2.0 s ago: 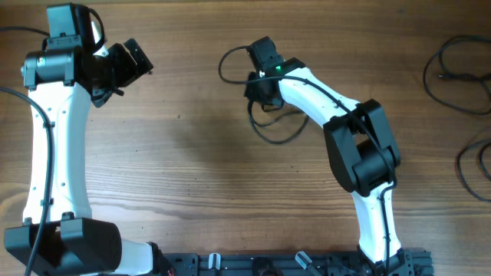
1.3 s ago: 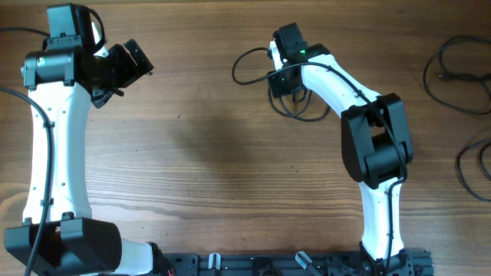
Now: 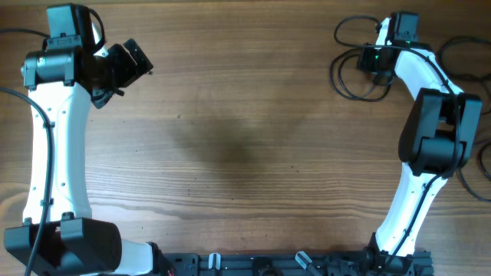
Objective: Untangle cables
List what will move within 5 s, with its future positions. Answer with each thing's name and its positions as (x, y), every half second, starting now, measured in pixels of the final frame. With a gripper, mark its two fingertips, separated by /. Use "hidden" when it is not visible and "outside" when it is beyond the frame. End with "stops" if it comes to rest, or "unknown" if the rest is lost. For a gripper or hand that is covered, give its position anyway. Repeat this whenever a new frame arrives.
coiled black cable: (360, 74) (362, 75) (364, 76) (366, 64) (383, 57) (431, 65) (432, 62) (427, 61) stops
robot's right gripper: (358, 61)/(375, 65) (361, 63)/(388, 71) (371, 82)/(392, 96) (375, 89)/(382, 94) (402, 72)/(402, 72) (473, 101)/(473, 101) (444, 66)/(452, 78) (437, 25)/(470, 46) (367, 57)/(412, 56) (366, 64)/(408, 69) (339, 86)/(384, 72)

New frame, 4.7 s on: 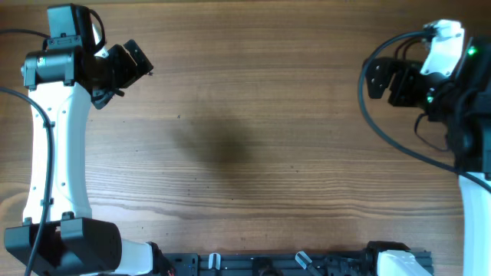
robot's left gripper: (116, 89)/(149, 65) (116, 89)/(149, 65) (116, 89)/(149, 65) (116, 89)/(149, 65) (116, 89)/(149, 65) (116, 89)/(149, 65) (117, 86)/(152, 62) (99, 100)/(143, 82) (98, 134)/(138, 121) (118, 144)/(156, 138) (125, 149)/(163, 144)
robot's right gripper: (363, 64)/(406, 67) (338, 113)/(382, 97) (331, 145)/(373, 129) (330, 150)/(371, 137) stops

